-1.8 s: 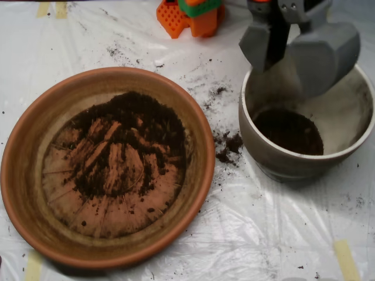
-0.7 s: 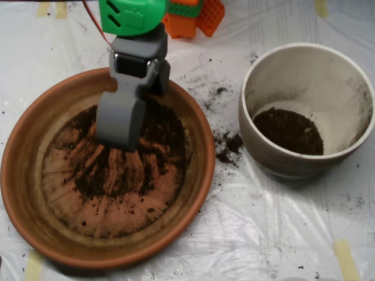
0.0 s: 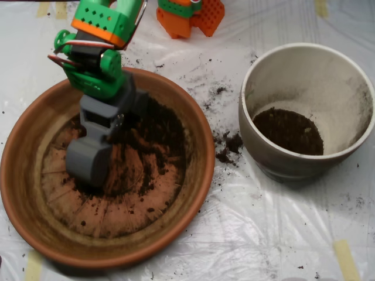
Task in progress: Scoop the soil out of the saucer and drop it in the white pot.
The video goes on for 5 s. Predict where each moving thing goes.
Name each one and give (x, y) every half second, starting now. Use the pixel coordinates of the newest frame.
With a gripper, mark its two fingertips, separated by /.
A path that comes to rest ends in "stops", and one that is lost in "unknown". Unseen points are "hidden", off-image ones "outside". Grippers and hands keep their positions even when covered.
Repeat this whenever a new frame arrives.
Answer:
gripper: (117, 132)/(80, 184) (110, 144)/(76, 197) (105, 151)/(82, 190) (108, 144)/(96, 165) (103, 150)/(98, 160) (103, 155)/(103, 156) (89, 157)/(89, 158) (182, 110)/(182, 110) (286, 94)/(287, 94) (290, 90)/(337, 99) (165, 87)/(161, 99)

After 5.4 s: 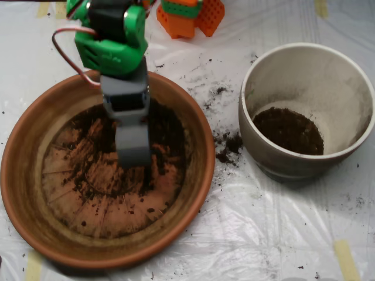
gripper: (130, 125)/(130, 166) (138, 141)/(157, 180) (151, 136)/(178, 169) (137, 128)/(165, 154) (132, 128)/(161, 151) (141, 134)/(157, 145) (141, 128)/(142, 129) (159, 128)/(159, 128) (160, 127)/(160, 127) (212, 92)/(212, 92) (287, 71)/(302, 71)

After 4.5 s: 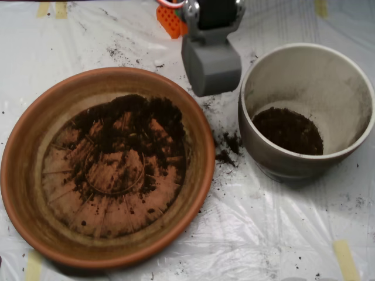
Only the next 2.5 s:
gripper: (212, 92)/(212, 92) (287, 71)/(302, 71) (266, 75)/(321, 82) (152, 85)/(134, 106) (156, 71)/(149, 74) (196, 84)/(201, 83)

